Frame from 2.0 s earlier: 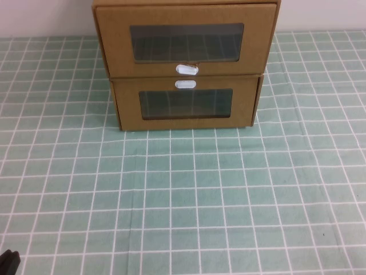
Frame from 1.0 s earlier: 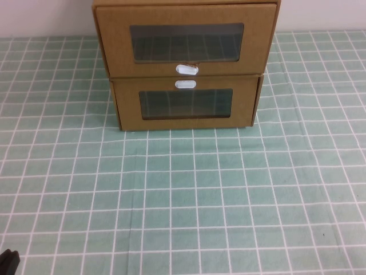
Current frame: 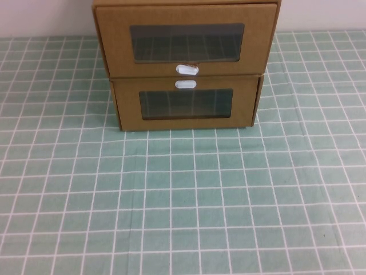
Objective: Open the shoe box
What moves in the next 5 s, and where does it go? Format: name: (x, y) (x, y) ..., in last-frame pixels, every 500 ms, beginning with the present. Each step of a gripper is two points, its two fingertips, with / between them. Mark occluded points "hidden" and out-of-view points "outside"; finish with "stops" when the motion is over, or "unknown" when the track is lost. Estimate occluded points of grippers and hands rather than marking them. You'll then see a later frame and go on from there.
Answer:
brown cardboard shoe box drawer with window: (186, 41) (186, 41) (186, 41) (187, 42) (187, 45) (188, 48) (189, 49) (190, 46) (194, 56) (197, 70) (197, 72)
left gripper: outside outside outside outside outside (168, 0)/(166, 2) (176, 1)/(174, 4) (178, 1)/(176, 4) (170, 0)/(167, 1) (170, 0)/(167, 1) outside
right gripper: outside outside outside outside outside (188, 79)/(206, 53) (185, 74)/(202, 56) (186, 68)/(205, 48) (192, 92)/(213, 68) (192, 127)/(220, 104) outside

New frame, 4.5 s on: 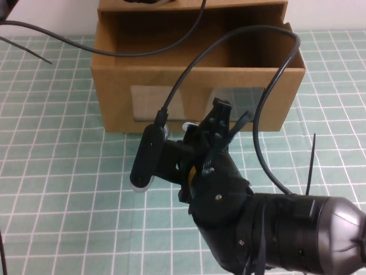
left gripper: (170, 0)/(167, 1) outside outside outside outside outside outside (6, 249)/(15, 251) stops

